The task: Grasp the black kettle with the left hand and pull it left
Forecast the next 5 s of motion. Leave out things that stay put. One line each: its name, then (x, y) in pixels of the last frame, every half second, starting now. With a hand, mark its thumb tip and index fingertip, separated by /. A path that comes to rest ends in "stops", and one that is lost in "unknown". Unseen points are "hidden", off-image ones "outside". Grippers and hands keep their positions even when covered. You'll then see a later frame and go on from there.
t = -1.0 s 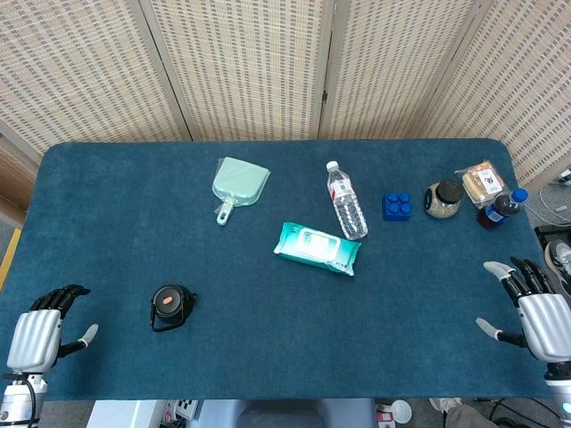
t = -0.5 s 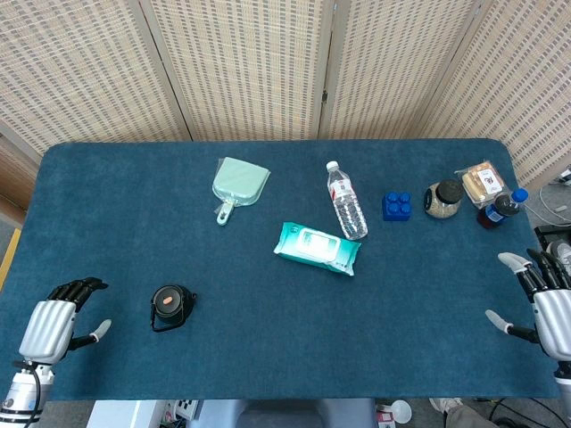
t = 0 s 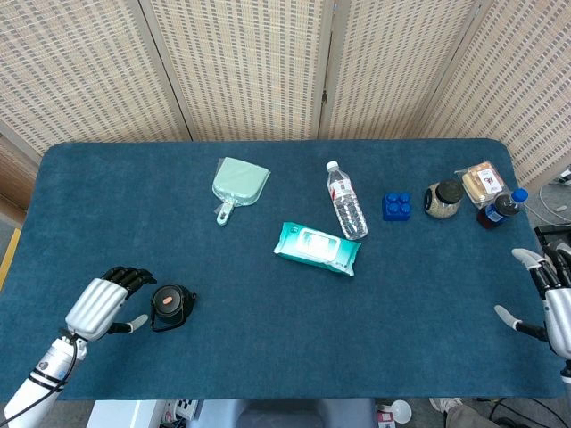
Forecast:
black kettle: (173, 307) (173, 307) (173, 306) (169, 298) (167, 285) stops
left robot hand: (146, 317)/(157, 282) (166, 327)/(184, 277) (178, 335)/(191, 281) (162, 324)/(177, 271) (151, 308)/(164, 256) (145, 306)/(156, 259) (146, 315)/(156, 275) (148, 320)/(156, 284) (147, 322)/(154, 287) (150, 325)/(157, 291) (153, 331)/(161, 298)
right robot hand: (496, 307)/(513, 251) (501, 310)/(520, 254) (501, 311)/(520, 256) (501, 312)/(519, 257) (501, 313)/(519, 258) (500, 313)/(518, 259) (500, 315)/(519, 260) (503, 316)/(522, 261) (504, 318)/(524, 263) stops

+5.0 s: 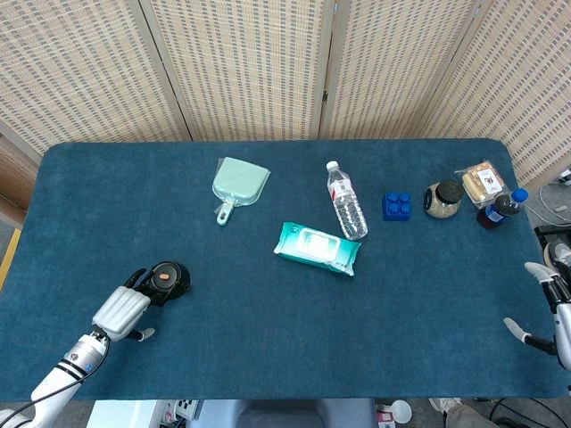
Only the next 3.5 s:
black kettle: (168, 282) (167, 288) (166, 296) (158, 305) (145, 305) (129, 295) (129, 296) (123, 295)
left robot hand: (153, 331)/(161, 298) (159, 334)/(163, 305) (173, 329)/(160, 306) (171, 315)/(151, 302) (153, 299)/(132, 296) (128, 279)/(114, 288) stops

